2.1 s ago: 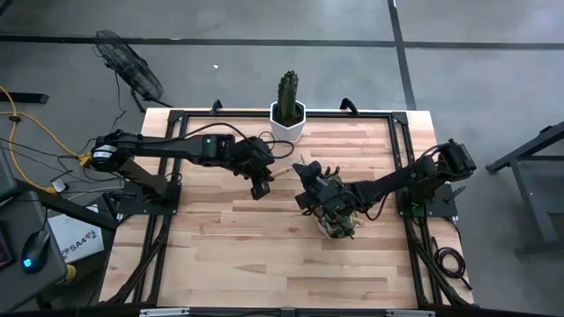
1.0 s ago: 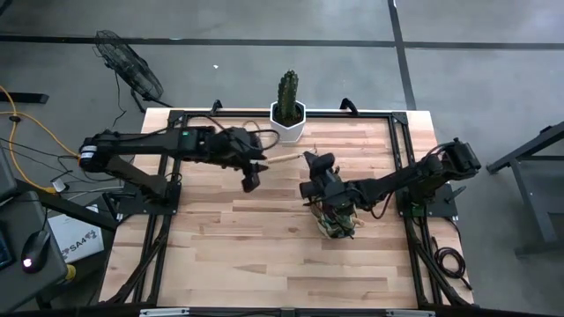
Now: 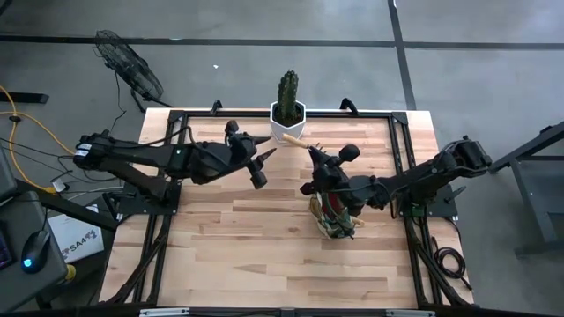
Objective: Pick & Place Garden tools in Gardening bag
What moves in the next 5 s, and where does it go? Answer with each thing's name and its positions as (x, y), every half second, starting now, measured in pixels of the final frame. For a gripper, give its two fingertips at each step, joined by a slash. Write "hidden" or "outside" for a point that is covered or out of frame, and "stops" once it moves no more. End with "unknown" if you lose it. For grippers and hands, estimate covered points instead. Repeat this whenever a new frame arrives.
robot's left gripper: (270, 138)/(275, 147) (279, 140)/(283, 150) (282, 139)/(286, 150) (285, 139)/(288, 150) (285, 138)/(289, 150) (286, 137)/(289, 149) (286, 136)/(289, 148) (288, 135)/(292, 147) (290, 134)/(295, 146) (291, 138)/(294, 144) (292, 141)/(294, 145)
robot's right gripper: (311, 148)/(311, 148) (308, 149)/(308, 149) (308, 150)/(308, 150) (306, 151)/(306, 151) (305, 152)/(305, 152) (304, 152)/(304, 152) stops

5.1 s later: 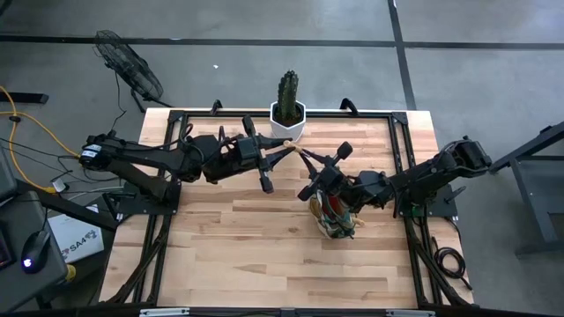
small wooden-handled garden rake: (297, 151) (298, 155) (296, 170) (295, 184) (297, 187) (300, 189) stops
robot's left gripper: (292, 141)/(294, 146) (293, 143)/(294, 148) (295, 164)/(295, 169) (301, 183)/(301, 188) stops
robot's right gripper: (300, 151)/(302, 149) (303, 162)/(311, 153) (326, 164)/(337, 155) (338, 161)/(348, 152) (352, 171)/(359, 159) (361, 180)/(362, 170) (362, 186)/(362, 177) (360, 187)/(360, 178) (359, 191)/(358, 182) (354, 184)/(354, 176) (352, 190)/(351, 181)

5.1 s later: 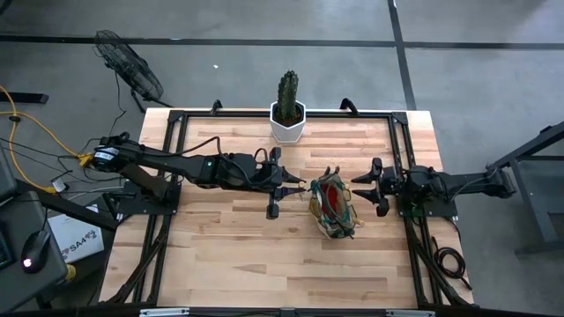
small wooden-handled garden rake: (301, 190) (301, 190) (305, 192) (308, 196) (311, 201) stops
robot's left gripper: (305, 183)/(305, 188) (305, 184)/(305, 188) (308, 186)/(308, 190) (312, 201)/(311, 206) (317, 200)/(316, 204) stops

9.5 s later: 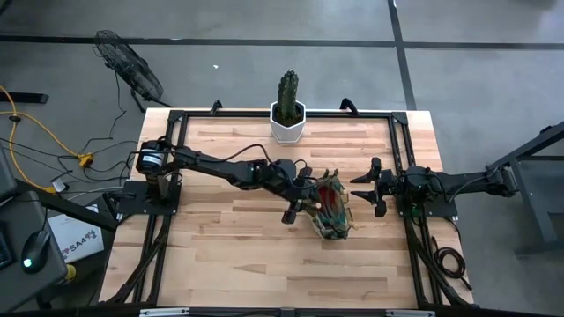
robot's left gripper: (321, 202)/(318, 210) (317, 195)/(315, 203) (313, 190)/(311, 198) (297, 179)/(296, 187) (263, 167)/(263, 175) (235, 164)/(236, 171) (232, 165)/(233, 172) (226, 173)/(227, 180) stops

